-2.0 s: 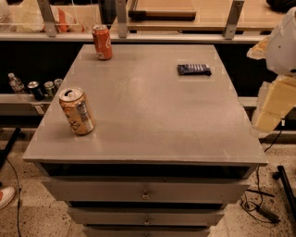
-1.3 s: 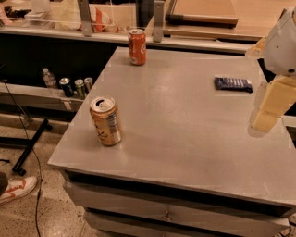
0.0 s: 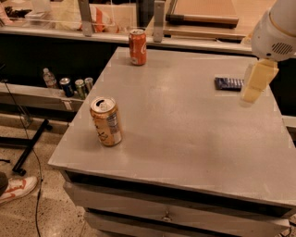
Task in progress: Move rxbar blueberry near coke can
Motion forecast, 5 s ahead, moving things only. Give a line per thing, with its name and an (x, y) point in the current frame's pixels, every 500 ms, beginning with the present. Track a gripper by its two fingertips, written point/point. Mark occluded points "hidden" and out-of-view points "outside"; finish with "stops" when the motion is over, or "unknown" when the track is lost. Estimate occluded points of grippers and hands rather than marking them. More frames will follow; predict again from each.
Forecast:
blue rxbar snack bar: (234, 85) (234, 85) (234, 85) (234, 85) (234, 85) (234, 85) (234, 85) (234, 85) (234, 85) (234, 84) (234, 77)
robot gripper with yellow fingers: (245, 105)/(242, 44) (242, 96)/(242, 44) (240, 92)/(242, 47) (238, 92)/(242, 53) (237, 94)/(241, 58) (235, 96)/(240, 62) (234, 98)/(238, 65) (232, 96)/(236, 72) (232, 93)/(234, 78) (232, 89)/(234, 79) (232, 81)/(234, 72)

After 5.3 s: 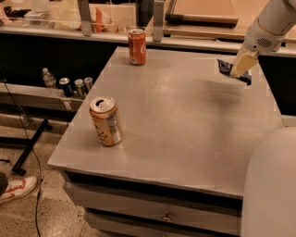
blue rxbar snack bar: (234, 72) (231, 69) (221, 64) (206, 60) (191, 55) (179, 51) (176, 49) (176, 47) (172, 45) (166, 47) (160, 52)
robot gripper with yellow fingers: (233, 76)/(234, 68) (230, 73)/(231, 65) (219, 69)/(221, 60) (204, 64)/(206, 56) (190, 59)/(192, 51) (178, 55)/(179, 47) (174, 53)/(176, 45) (173, 52)/(175, 44) (169, 50)/(171, 42) (163, 51)/(166, 43) (158, 57)/(160, 49)

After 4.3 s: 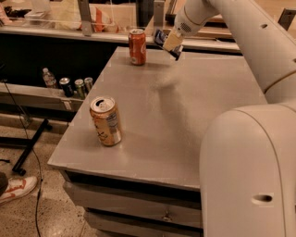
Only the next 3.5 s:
blue rxbar snack bar: (168, 45) (162, 50) (162, 54) (163, 56) (162, 62) (161, 67) stops
robot gripper with yellow fingers: (165, 50)/(167, 42) (160, 55)/(162, 47) (159, 59)/(161, 50) (159, 60)/(162, 52) (159, 62)/(162, 52) (156, 68)/(163, 50) (154, 72)/(165, 48) (154, 73)/(165, 48)

